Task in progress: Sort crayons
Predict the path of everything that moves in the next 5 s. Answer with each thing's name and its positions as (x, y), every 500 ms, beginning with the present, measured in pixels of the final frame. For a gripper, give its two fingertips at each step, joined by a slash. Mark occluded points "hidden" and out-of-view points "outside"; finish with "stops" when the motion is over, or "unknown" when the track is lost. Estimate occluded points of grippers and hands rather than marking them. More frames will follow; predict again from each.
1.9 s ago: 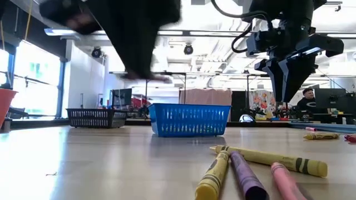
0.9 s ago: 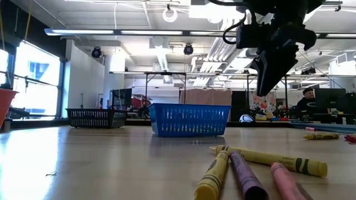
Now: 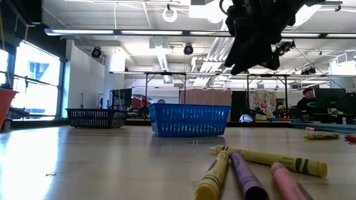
yellow crayon: (271, 159) (271, 159) (271, 159) (271, 159) (271, 159) (273, 159) (269, 147) (228, 98) (182, 83) hidden hidden
robot's left gripper: (30, 25)/(34, 24) (30, 39)/(34, 39) (46, 32)/(51, 29) (52, 21)/(53, 17) (54, 20)/(53, 17) (54, 20)/(53, 16) (57, 19)/(56, 16) (60, 18)/(60, 15) (64, 17)/(64, 13) stops
robot's right gripper: (228, 67)/(232, 74) (239, 73)/(246, 82) (236, 65)/(242, 75) (209, 68)/(219, 79) (245, 106)/(256, 112) (273, 157)/(282, 156) (282, 159)/(283, 159) (229, 98)/(230, 98) (186, 86)/(187, 86) (185, 89)/(190, 90) (197, 67)/(209, 73)

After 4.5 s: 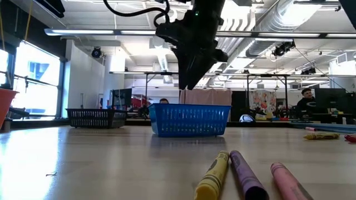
red crayon with pink wrapper: (290, 185) (290, 185) (290, 185) (290, 185) (290, 185) (290, 185) (285, 188) (297, 182) (315, 175) (280, 133) (211, 68)
violet crayon: (247, 177) (247, 177) (247, 177) (247, 177) (247, 177) (247, 177) (247, 177) (236, 176) (223, 174) (219, 174) (220, 174)
yellow crayon: (214, 177) (214, 177) (214, 177) (214, 177) (214, 177) (214, 177) (214, 177) (206, 176) (195, 175) (191, 174) (190, 174)
robot's left gripper: (63, 17)/(64, 13) (63, 17)/(64, 13) (65, 15)/(65, 10) (73, 18)/(73, 11) (73, 18)/(72, 10) (72, 19)/(70, 12) (71, 20)/(69, 13) (70, 21)/(68, 14) (70, 21)/(67, 15) (71, 21)/(69, 16) (83, 23)/(82, 18)
robot's right gripper: (185, 89)/(190, 90) (197, 67)/(209, 73) (231, 92)/(250, 99) (242, 97)/(260, 103) (247, 136)/(277, 147) (302, 147)/(340, 160) (300, 160)/(338, 171) outside outside (313, 162)/(315, 162) (205, 67)/(206, 67)

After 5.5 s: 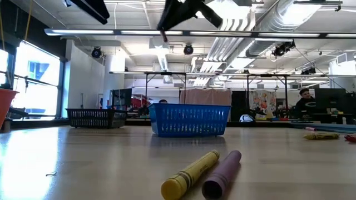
red crayon with pink wrapper: (163, 33) (166, 29) (170, 25) (173, 19) hidden hidden hidden hidden hidden hidden (88, 74)
robot's left gripper: (109, 25)/(111, 21) (117, 21)/(122, 15) (116, 18)/(122, 13) (143, 13)/(144, 1) (148, 17)/(150, 6) (155, 0)/outside (164, 3)/outside outside outside (108, 57)/(109, 56) (85, 85)/(86, 85)
robot's right gripper: (161, 30)/(162, 30) (161, 17)/(161, 17) (165, 20)/(166, 21) (177, 23)/(178, 24) outside/(164, 0) outside outside outside outside outside outside

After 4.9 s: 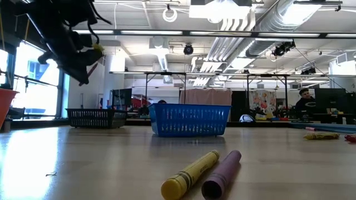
robot's left gripper: (85, 83)/(87, 83) (90, 85)/(94, 85) (120, 71)/(124, 67) (143, 22)/(144, 14) (142, 20)/(143, 12) (141, 15)/(141, 6) outside outside outside outside outside
robot's right gripper: outside outside (208, 9)/(215, 14) (294, 72)/(294, 72) (306, 59)/(297, 72) (276, 51)/(266, 61) (251, 83)/(255, 97) (203, 64)/(212, 74) (223, 100)/(239, 106) (232, 126)/(250, 132) (242, 146)/(260, 150)

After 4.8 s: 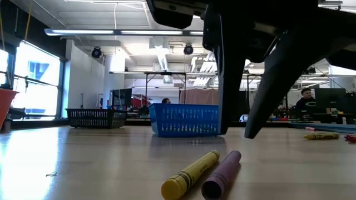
violet crayon: (222, 175) (222, 175) (222, 175) (259, 175) (276, 175) (230, 134) (133, 59) hidden hidden hidden hidden
robot's right gripper: (234, 132)/(251, 137) (234, 151)/(252, 155) (235, 152)/(251, 157) (252, 162)/(267, 165) (260, 191)/(268, 192) (252, 165)/(255, 165) (140, 56)/(141, 57) outside outside outside outside

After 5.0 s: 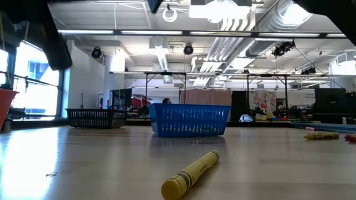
yellow crayon: (190, 174) (190, 174) (190, 174) (190, 174) (190, 174) (191, 175) (194, 165) (195, 117) (196, 69) (187, 89) (185, 99)
robot's right gripper: outside outside outside (218, 94)/(242, 98) (197, 146)/(218, 150) (208, 167)/(230, 171) (220, 180)/(225, 181) (165, 98)/(167, 99) (193, 69)/(194, 69) (186, 90)/(186, 89) (184, 99)/(184, 99)

